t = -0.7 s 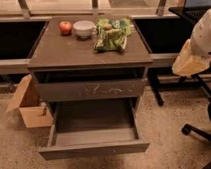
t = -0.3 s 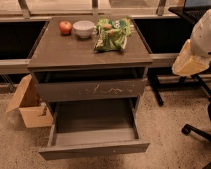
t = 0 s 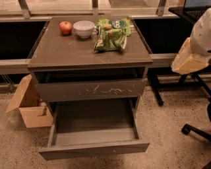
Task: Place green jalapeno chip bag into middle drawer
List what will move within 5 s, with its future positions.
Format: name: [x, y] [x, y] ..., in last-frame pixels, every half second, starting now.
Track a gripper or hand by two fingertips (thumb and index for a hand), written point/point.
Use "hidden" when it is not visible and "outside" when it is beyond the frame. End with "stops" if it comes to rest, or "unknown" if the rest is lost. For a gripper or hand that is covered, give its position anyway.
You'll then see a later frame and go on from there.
black office chair: [204, 128] [201, 120] [199, 117] [199, 117] [199, 117] [199, 117] hidden hidden hidden [199, 117] [199, 117]
robot gripper: [174, 70]/[172, 67] [159, 64]/[158, 50] [153, 65]/[153, 34] [150, 67]/[151, 23] [141, 62]/[142, 21] [132, 57]/[133, 18] [126, 55]/[127, 18] [119, 53]/[121, 17] [114, 50]/[116, 22] [112, 45]/[113, 31] [111, 42]/[110, 36]

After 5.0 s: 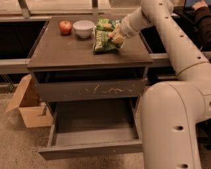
green jalapeno chip bag: [108, 40] [107, 38] [106, 41] [104, 50] [104, 69] [103, 85] [104, 91] [106, 99] [109, 109] [112, 117] [114, 120]
black office chair: [199, 117] [200, 117] [201, 117] [203, 123] [206, 134] hidden hidden hidden hidden hidden hidden
robot gripper: [111, 42]/[110, 36] [111, 39]/[110, 33] [110, 42]/[109, 35] [109, 50]/[108, 44] [109, 69]/[108, 63] [109, 84]/[107, 78] [109, 91]/[108, 85] [111, 100]/[110, 94] [114, 111]/[113, 106] [117, 120]/[116, 115] [118, 123]/[118, 118]
human hand: [204, 3]/[202, 1] [204, 7]/[201, 5] outside outside outside outside outside outside outside outside outside

